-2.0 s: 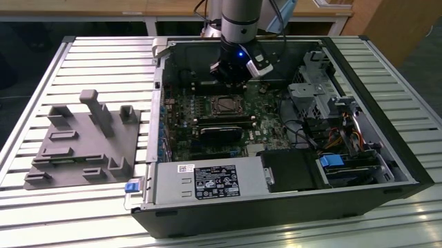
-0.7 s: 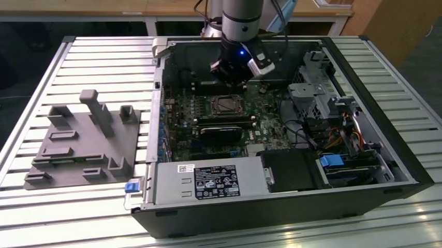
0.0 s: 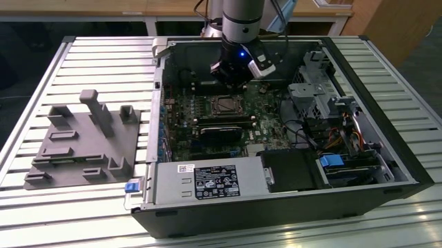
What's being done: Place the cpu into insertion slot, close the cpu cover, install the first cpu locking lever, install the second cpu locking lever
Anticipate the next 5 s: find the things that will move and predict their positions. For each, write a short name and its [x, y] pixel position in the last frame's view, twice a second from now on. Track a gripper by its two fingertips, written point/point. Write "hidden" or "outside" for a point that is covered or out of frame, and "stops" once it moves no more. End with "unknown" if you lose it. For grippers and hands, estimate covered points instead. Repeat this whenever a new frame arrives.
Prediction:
gripper: [233, 98]/[233, 98] [233, 95]/[233, 95] [234, 96]/[233, 96] [234, 99]/[234, 99] [235, 102]/[235, 102] [235, 104]/[235, 104] [236, 104]/[235, 104] [236, 105]/[236, 105] [236, 108]/[236, 108] stops

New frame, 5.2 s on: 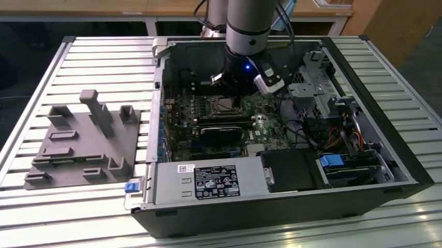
metal cpu locking lever: [239, 107] [237, 107] [235, 108] [233, 108] [232, 109] [231, 109] [230, 110] [229, 110] stops
gripper: [235, 110]/[235, 110] [234, 111]/[234, 111] [231, 111]/[231, 111] [228, 112]/[228, 112] [226, 113]/[226, 113] [223, 113]/[223, 114] [223, 115]/[222, 115] [222, 115]/[222, 115] [220, 116]/[220, 116] [218, 117]/[218, 118] [218, 119]/[218, 120]

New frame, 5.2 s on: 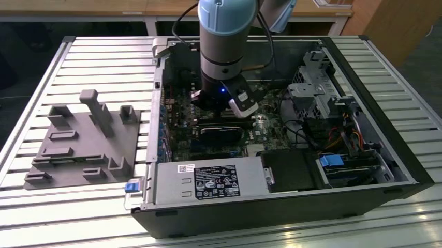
gripper: [218, 120]/[217, 120] [217, 120]/[217, 120] [215, 120]/[215, 120] [214, 120]/[214, 120] [214, 120]/[213, 120] [213, 120]/[213, 120] [212, 120]/[212, 120] [212, 119]/[212, 119] [212, 117]/[212, 117] [212, 115]/[212, 115] [213, 110]/[212, 110]

